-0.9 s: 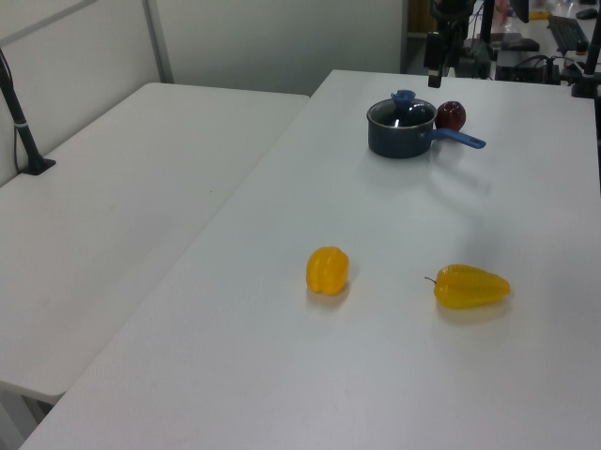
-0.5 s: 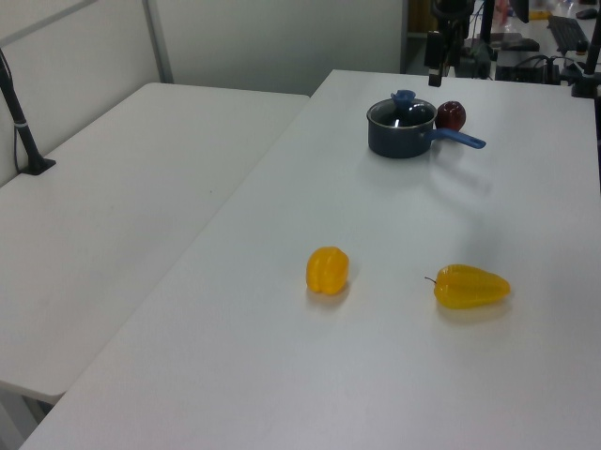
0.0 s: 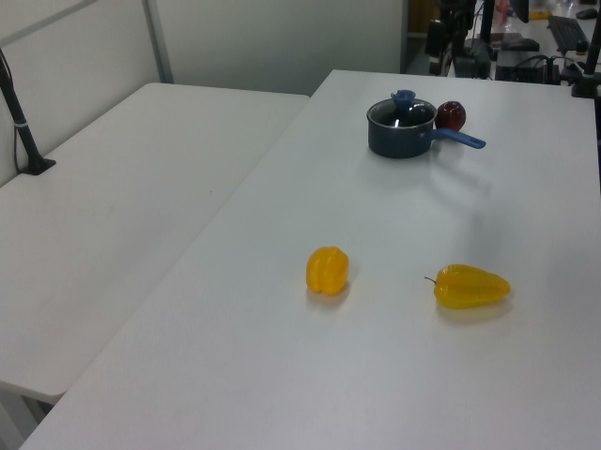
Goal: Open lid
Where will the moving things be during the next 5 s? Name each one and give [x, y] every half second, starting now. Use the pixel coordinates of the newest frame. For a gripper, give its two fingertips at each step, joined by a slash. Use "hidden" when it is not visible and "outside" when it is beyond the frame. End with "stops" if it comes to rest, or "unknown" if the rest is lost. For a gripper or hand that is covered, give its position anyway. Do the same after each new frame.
glass lid with blue knob: [402, 112] [402, 112] [402, 112] [402, 112] [402, 112] [401, 102] [392, 95] [371, 128] [354, 184] [348, 204] [346, 213]
black robot gripper: [435, 74]/[454, 60] [425, 57]/[451, 42] [401, 76]/[428, 60] [392, 97]/[417, 84] [392, 105]/[411, 97] [391, 94]/[408, 88] [383, 87]/[400, 81] [360, 119]/[377, 114] [342, 177]/[359, 171] [336, 197]/[353, 191] [333, 207]/[351, 199]

